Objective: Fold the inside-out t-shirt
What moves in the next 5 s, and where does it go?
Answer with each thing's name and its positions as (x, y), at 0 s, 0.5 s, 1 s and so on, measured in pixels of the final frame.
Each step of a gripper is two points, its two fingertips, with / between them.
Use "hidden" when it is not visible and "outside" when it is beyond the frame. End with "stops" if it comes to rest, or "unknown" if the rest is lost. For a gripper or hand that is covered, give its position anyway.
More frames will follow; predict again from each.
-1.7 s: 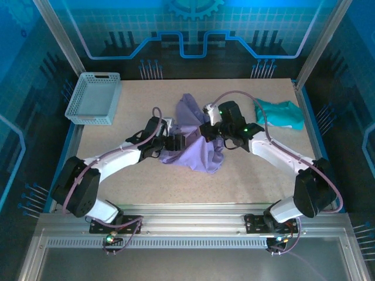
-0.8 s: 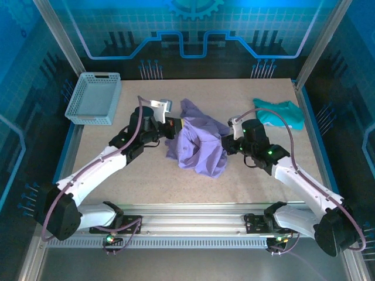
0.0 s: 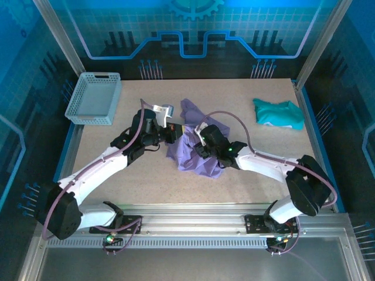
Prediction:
robot's left gripper: (184, 128)/(184, 128) (175, 124)/(175, 124) (169, 141)/(181, 144) (178, 143)/(191, 148) (188, 144)/(189, 145) (195, 137)/(195, 137) (194, 139)/(194, 139) (175, 133)/(176, 133) (163, 135)/(175, 139) (184, 149)/(190, 152) (188, 145)/(192, 147)
robot's right gripper: (198, 145)/(205, 141) (201, 135)/(201, 135) (200, 139)/(200, 139) (200, 138)/(200, 138) (207, 135)/(207, 135) (209, 146)/(214, 142) (200, 144)/(203, 141) (197, 139)/(197, 139) stops

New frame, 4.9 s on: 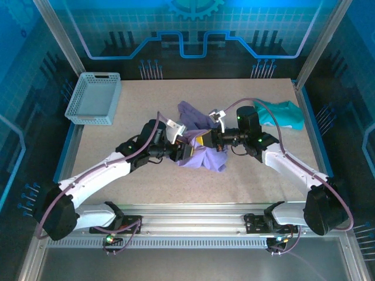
robot's left gripper: (187, 146)/(193, 149) (191, 145)/(191, 145) (190, 134)/(190, 134) (185, 132)/(185, 132) (184, 133)/(184, 133) (183, 132)/(183, 132) (173, 127)/(174, 127) (173, 127)/(173, 127) (167, 124)/(167, 124) (159, 126)/(162, 125) (167, 134)/(176, 136)
robot's right gripper: (197, 139)/(197, 139) (199, 138)/(200, 138) (207, 136)/(214, 132) (198, 152)/(201, 148) (189, 150)/(193, 146) (189, 152)/(194, 146) (199, 143)/(199, 142) (185, 147)/(192, 141) (197, 139)/(197, 139) (193, 142)/(193, 142) (192, 140)/(192, 140)

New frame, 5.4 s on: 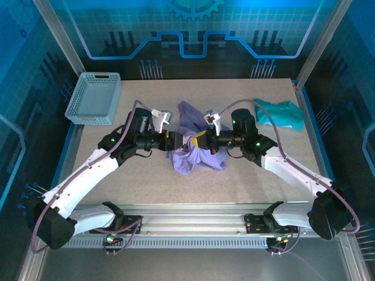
robot's left gripper: (176, 138)/(184, 140) (181, 140)/(186, 141) (184, 138)/(184, 138) (189, 131)/(189, 131) (188, 128)/(188, 128) (174, 121)/(175, 121) (165, 124)/(173, 125) (173, 141)/(184, 144) (176, 134)/(176, 134) (178, 129)/(178, 129) (165, 132)/(173, 131)
robot's right gripper: (193, 139)/(193, 139) (193, 139)/(193, 139) (195, 139)/(195, 139) (205, 132)/(212, 129) (191, 148)/(200, 140) (194, 139)/(194, 139) (192, 142)/(192, 142) (193, 142)/(193, 142) (202, 139)/(202, 139) stops

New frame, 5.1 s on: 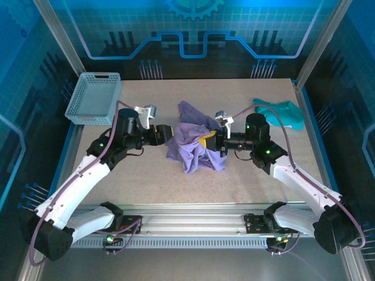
robot's left gripper: (163, 131)/(172, 130) (183, 134)/(190, 136) (191, 135)/(196, 135) (195, 135)/(195, 135) (189, 126)/(189, 126) (196, 132)/(196, 132) (193, 129)/(193, 129) (192, 128)/(192, 128) (191, 126)/(191, 126) (186, 123)/(186, 123) (187, 123)/(187, 123)
robot's right gripper: (200, 139)/(200, 139) (200, 142)/(200, 142) (200, 142)/(200, 142) (201, 141)/(201, 141) (205, 139)/(207, 137) (202, 148)/(208, 138) (197, 153)/(203, 143) (178, 160)/(188, 150) (185, 145)/(185, 145) (195, 144)/(200, 140) (176, 145)/(191, 137)

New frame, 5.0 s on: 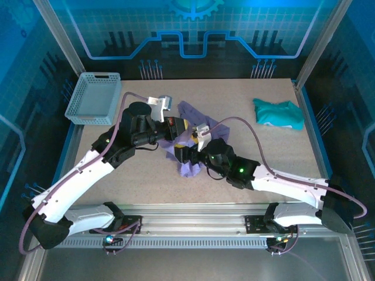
robot's left gripper: (187, 123)/(187, 123) (186, 122)/(186, 122) (176, 126)/(182, 128) (181, 131)/(189, 138) (192, 138)/(196, 142) (196, 140)/(196, 140) (192, 135)/(192, 135) (192, 135)/(192, 135) (192, 135)/(192, 135) (192, 135)/(192, 135) (179, 124)/(179, 124)
robot's right gripper: (176, 145)/(191, 137) (186, 133)/(187, 133) (202, 131)/(202, 131) (204, 139)/(204, 139) (205, 144)/(205, 144) (205, 145)/(205, 145) (212, 137)/(217, 135) (205, 152)/(210, 145) (197, 149)/(202, 141) (195, 146)/(196, 145) (200, 145)/(200, 145)

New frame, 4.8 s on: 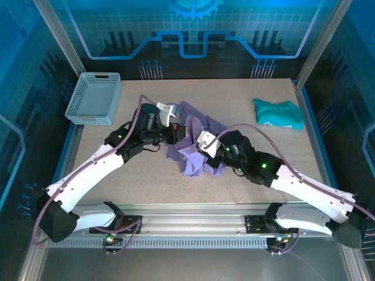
robot's left gripper: (187, 131)/(187, 131) (175, 116)/(175, 116) (164, 113)/(171, 108) (124, 127)/(134, 117) (119, 137)/(129, 126) (139, 170)/(152, 163) (148, 173)/(161, 171) (149, 173)/(155, 173) (152, 165)/(152, 165) (148, 145)/(148, 145) (120, 67)/(120, 67)
robot's right gripper: (199, 145)/(199, 145) (196, 137)/(196, 137) (180, 139)/(180, 139) (156, 158)/(156, 158) (147, 170)/(149, 168) (167, 152)/(172, 149) (189, 150)/(194, 147) (194, 150)/(200, 148) (208, 133)/(215, 132) (198, 128)/(203, 126) (250, 87)/(250, 87)

